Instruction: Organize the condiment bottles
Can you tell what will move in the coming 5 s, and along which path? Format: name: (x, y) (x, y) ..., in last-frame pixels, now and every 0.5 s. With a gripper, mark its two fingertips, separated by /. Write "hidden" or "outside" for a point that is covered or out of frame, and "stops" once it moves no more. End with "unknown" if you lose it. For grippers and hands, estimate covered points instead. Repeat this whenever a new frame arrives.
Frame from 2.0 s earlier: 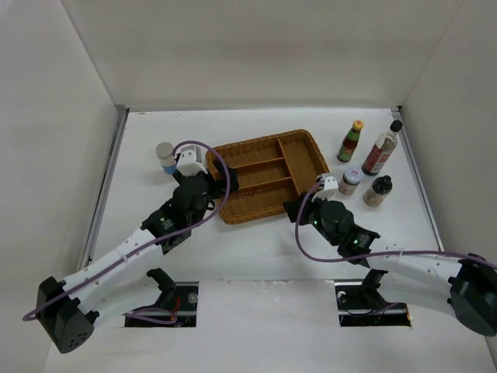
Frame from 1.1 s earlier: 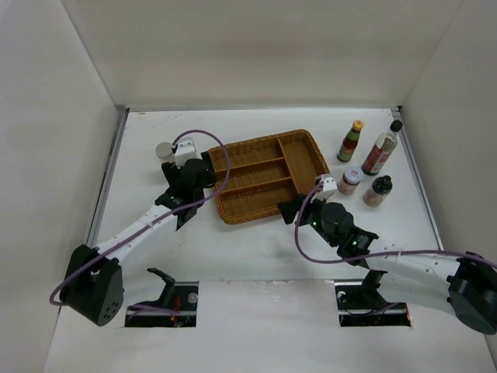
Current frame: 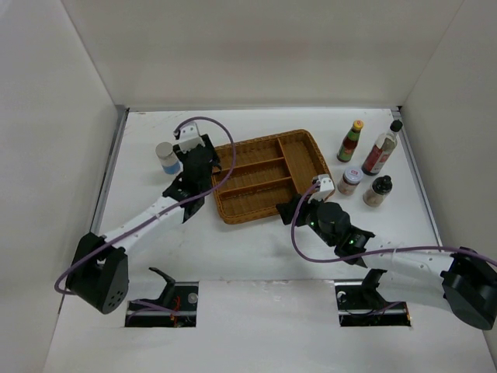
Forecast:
silver-lidded shaker with blue label: (168, 158) (168, 158) (168, 158) hidden hidden hidden (259, 122) (269, 145) hidden (269, 145) (269, 145)
robot's left gripper: (193, 149)/(206, 145) (217, 150)/(230, 148) (209, 152)/(234, 148) (158, 152)/(182, 139) (156, 155)/(175, 145) (169, 134)/(186, 127) (249, 111)/(267, 109) (261, 138)/(277, 138) (247, 139)/(276, 139) (186, 185)/(211, 175) (185, 200)/(207, 188)
robot's right gripper: (276, 204)/(291, 201) (277, 204)/(291, 201) (276, 204)/(292, 200) (275, 204)/(294, 200) (275, 204)/(295, 200) (278, 203)/(297, 199) (296, 193)/(313, 194) (296, 192)/(314, 194) (308, 189)/(318, 191) (344, 165)/(366, 177) (342, 164)/(365, 176)

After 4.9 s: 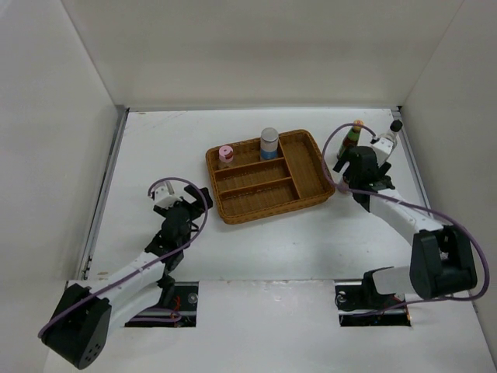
white-lidded jar: (350, 180) hidden hidden hidden (235, 175) stops
black-capped spice jar: (377, 191) (377, 191) (377, 191) (377, 191) (377, 191) hidden hidden hidden hidden hidden (254, 170)
robot's right gripper: (344, 163)/(367, 175) (344, 171)/(361, 179) (276, 143)/(295, 144) (225, 172)/(242, 168) (221, 173)/(245, 167) (357, 160)/(382, 175) (372, 180)/(394, 195) (355, 167)/(374, 175) (257, 154)/(276, 153) (246, 171)/(264, 168) (276, 145)/(302, 147)

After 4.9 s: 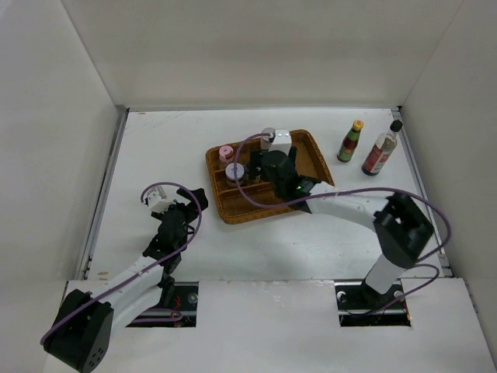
yellow-capped sauce bottle with green label: (350, 141) (350, 141) (350, 141) hidden (280, 154) (278, 156) (274, 160) stops
robot's right gripper: (254, 162)/(279, 161) (337, 123)/(362, 133) (348, 116)/(369, 124) (350, 123)/(360, 126) (303, 114)/(315, 115) (275, 136)/(285, 136) (270, 148)/(280, 147) (267, 146)/(292, 145) (382, 110)/(408, 126) (387, 121)/(411, 134) (393, 123)/(402, 127)

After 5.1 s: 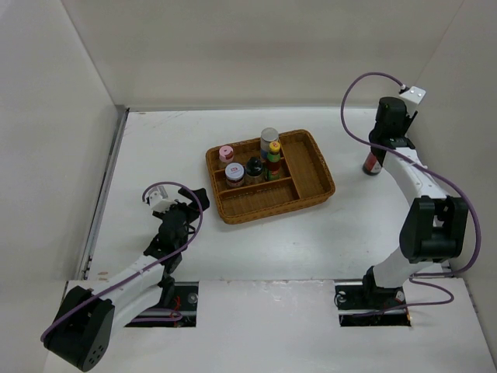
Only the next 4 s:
tall black-capped bottle with red label: (382, 148) (350, 117) (316, 118) (300, 126) stops
robot's right gripper: (393, 122)/(402, 126) (364, 87)/(375, 91) (314, 91)/(324, 92) (302, 99)/(311, 99) (293, 104)/(313, 106) (310, 96)/(338, 103) (350, 177)/(369, 193) (357, 181)/(371, 199) (356, 177)/(370, 195)

